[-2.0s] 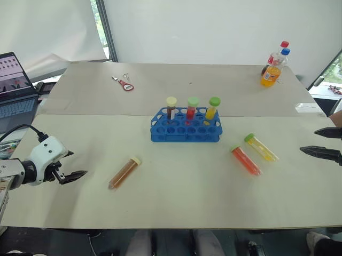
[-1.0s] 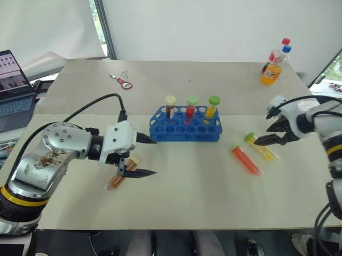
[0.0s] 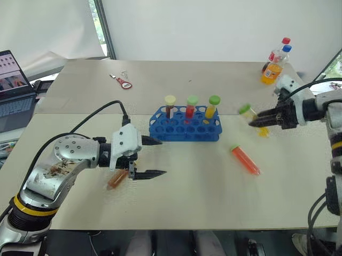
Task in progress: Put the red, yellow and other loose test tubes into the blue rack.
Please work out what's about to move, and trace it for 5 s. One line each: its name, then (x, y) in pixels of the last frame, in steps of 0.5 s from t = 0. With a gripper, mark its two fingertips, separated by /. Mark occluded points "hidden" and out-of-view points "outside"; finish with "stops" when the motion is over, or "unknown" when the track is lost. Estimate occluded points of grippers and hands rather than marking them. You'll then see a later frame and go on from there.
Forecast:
yellow test tube with green cap: (254, 121) (215, 113) (211, 113) (212, 115) (214, 124) (214, 124) (214, 124) (214, 124) hidden hidden (212, 123)
red test tube with green cap: (246, 161) (247, 160) (246, 160) hidden (246, 160) (246, 160) (246, 160) (236, 153) (185, 114) (189, 112) (189, 116)
left gripper: (167, 172)/(163, 143) (167, 158)/(159, 132) (170, 157)/(162, 132) (174, 152)/(163, 127) (176, 148)/(165, 124) (166, 182)/(163, 153) (162, 203)/(164, 170) (164, 194)/(162, 163) (154, 163)/(144, 139) (159, 155)/(146, 132) (162, 150)/(148, 128)
right gripper: (248, 124)/(256, 115) (209, 112)/(221, 108) (205, 112)/(216, 109) (206, 114)/(218, 112) (207, 131)/(227, 119) (228, 150)/(244, 137) (238, 163)/(250, 151) (229, 155)/(238, 146) (179, 115)/(191, 109) (182, 112)/(195, 109) (183, 117)/(195, 115)

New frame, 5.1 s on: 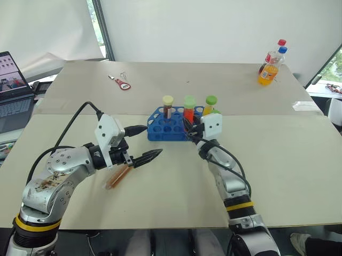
red test tube with green cap: (189, 117) (188, 123) (191, 123) (193, 123) stops
brown test tube with cream cap: (121, 173) (119, 175) (122, 173) (123, 172) (123, 171) (126, 164) (145, 139) (176, 111) (182, 113) (168, 128) (143, 153)
left gripper: (163, 149)/(148, 127) (143, 146)/(128, 125) (83, 173)/(67, 154) (118, 167)/(103, 149) (137, 170)/(124, 156) (140, 160)/(133, 153) (160, 135)/(152, 127) (189, 104)/(179, 98) (194, 106)/(184, 100) (180, 125)/(172, 116) (156, 155)/(149, 143)
right gripper: (183, 118)/(194, 116) (183, 141)/(203, 129) (212, 167)/(216, 140) (222, 180)/(221, 148) (212, 180)/(211, 146) (212, 174)/(211, 142) (212, 168)/(216, 138) (204, 152)/(216, 126) (202, 158)/(215, 134) (202, 164)/(214, 139) (203, 171)/(213, 144)

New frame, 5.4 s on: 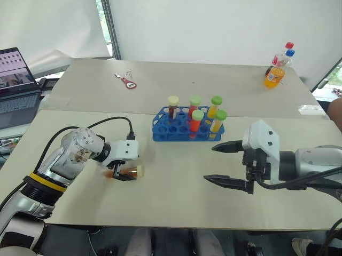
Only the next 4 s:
brown test tube with cream cap: (123, 173) (122, 173) (154, 140) (177, 109) (186, 113) (185, 113) (183, 114) (180, 116) (178, 117)
left gripper: (136, 179)/(131, 165) (134, 180)/(128, 168) (165, 143)/(163, 132) (189, 100)/(178, 94) (197, 105)/(186, 99) (197, 105)/(186, 98) (193, 107)/(182, 102) (190, 109)/(178, 105) (187, 111)/(175, 108)
right gripper: (203, 177)/(211, 149) (211, 194)/(214, 165) (206, 185)/(211, 155) (206, 167)/(217, 141) (206, 167)/(218, 143) (206, 158)/(221, 137) (206, 152)/(223, 132) (206, 146)/(224, 128) (206, 140)/(227, 123)

